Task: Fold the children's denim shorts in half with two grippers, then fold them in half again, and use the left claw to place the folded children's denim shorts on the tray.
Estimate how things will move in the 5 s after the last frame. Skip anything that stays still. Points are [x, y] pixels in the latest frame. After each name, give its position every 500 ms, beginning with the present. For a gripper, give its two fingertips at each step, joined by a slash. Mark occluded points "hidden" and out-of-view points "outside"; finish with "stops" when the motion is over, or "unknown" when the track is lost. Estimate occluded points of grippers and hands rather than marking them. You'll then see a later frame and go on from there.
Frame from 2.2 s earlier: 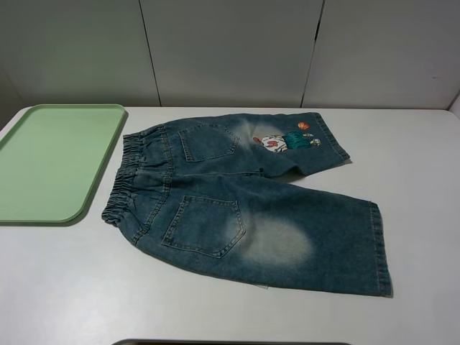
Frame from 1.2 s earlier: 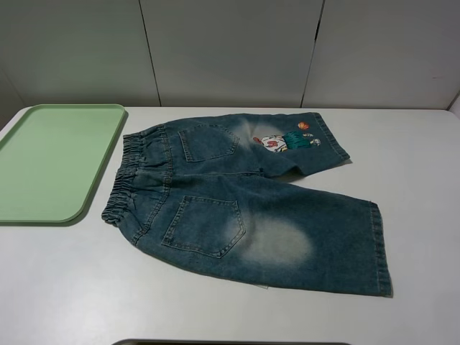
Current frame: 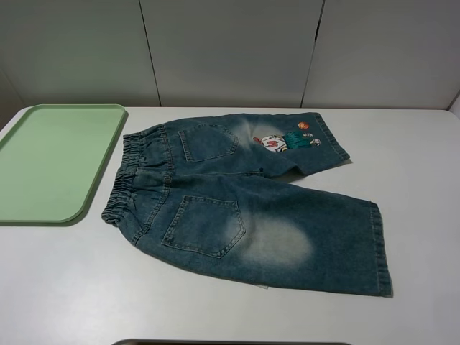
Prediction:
left gripper: outside outside [28, 148]/[0, 70] [79, 188]/[59, 115] [113, 226]/[106, 160] [118, 224]/[113, 165] [124, 222]/[120, 170] [122, 220]/[123, 173] [111, 231]/[120, 186] [110, 247]/[122, 203] [124, 245]/[132, 205]
right gripper: outside outside [430, 200]/[459, 124] [417, 248]/[441, 176] [410, 289]/[425, 223] [389, 296]/[401, 233] [368, 303]/[377, 243] [354, 308]/[361, 250] [349, 308]/[356, 251] [347, 306]/[354, 250] [347, 304]/[354, 248]

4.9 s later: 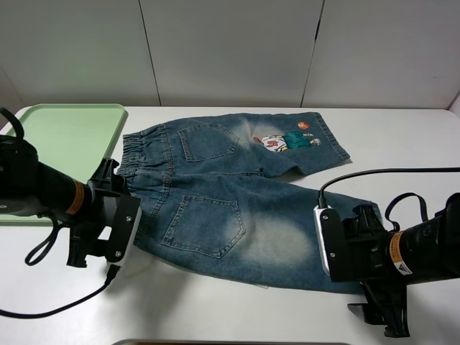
children's denim shorts: [242, 203] [242, 203] [242, 200] [242, 194] [240, 185] [233, 198] [231, 206] [229, 198] [223, 189] [217, 187] [213, 183]
left gripper: [122, 246]/[131, 205] [132, 239]/[138, 206] [142, 228]/[144, 218] [137, 225]/[139, 218] [125, 218]/[126, 211] [122, 245]/[124, 238] [115, 252]/[117, 246] [104, 226]/[106, 219] [96, 197]/[98, 191] [94, 198]/[97, 192] [93, 207]/[96, 201]
right gripper: [348, 305]/[354, 249] [344, 294]/[351, 244] [334, 270]/[338, 254] [334, 261]/[336, 255] [343, 247]/[344, 240] [363, 253]/[365, 247] [378, 236]/[379, 229] [371, 192]/[373, 185] [348, 162]/[349, 155] [324, 153]/[325, 147] [298, 131]/[299, 125]

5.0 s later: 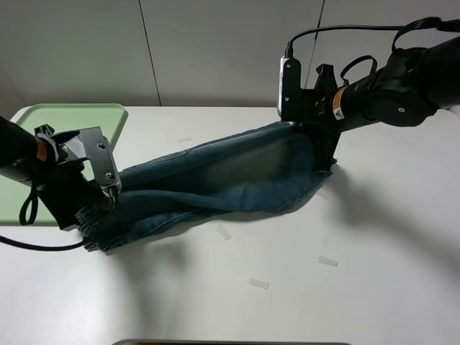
children's denim shorts: [213, 183] [207, 181] [201, 183] stops
left gripper: [93, 207]/[96, 201] [84, 198]/[89, 186] [89, 183]/[101, 168] [78, 112]/[89, 88] outside outside outside outside outside outside outside
right gripper: [298, 131]/[299, 125] [295, 115]/[294, 105] [293, 90]/[282, 60] [305, 70]/[297, 45] [336, 22]/[325, 13] [343, 21]/[331, 12] [343, 27]/[321, 6] [343, 27]/[321, 5] [343, 31]/[320, 9] [341, 43]/[315, 23] [337, 62]/[312, 49]

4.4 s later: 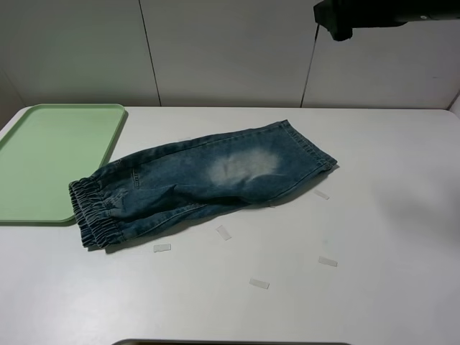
children's denim shorts: [201, 183] [201, 183] [201, 183] [201, 183] [201, 183] [201, 183] [200, 183] [199, 183] [209, 183] [273, 175] [285, 174]
right gripper: [341, 40]/[316, 18] [338, 58]/[312, 43] [334, 77]/[308, 69] [338, 93]/[313, 93] [340, 110]/[315, 117] [327, 131]/[297, 137] [316, 144]/[289, 148] [302, 149]/[279, 153] [295, 159]/[290, 161] [351, 154]/[347, 156] [351, 151]/[346, 152]

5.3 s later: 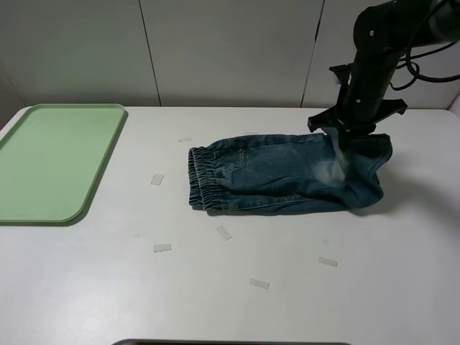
children's denim shorts: [290, 173] [270, 175] [260, 175] [255, 174] stops
right gripper: [346, 149]/[341, 150] [303, 155]/[298, 156] [272, 155]/[267, 157] [269, 147]/[262, 149] [303, 127]/[291, 129] [336, 108]/[319, 110] [356, 96]/[336, 98] outside outside outside outside

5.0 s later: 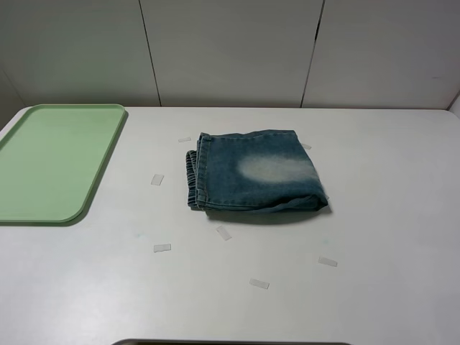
left gripper: outside outside outside outside outside outside outside [116, 109]/[158, 89] [139, 139]/[178, 121] [153, 169]/[188, 154] [157, 177]/[191, 163]

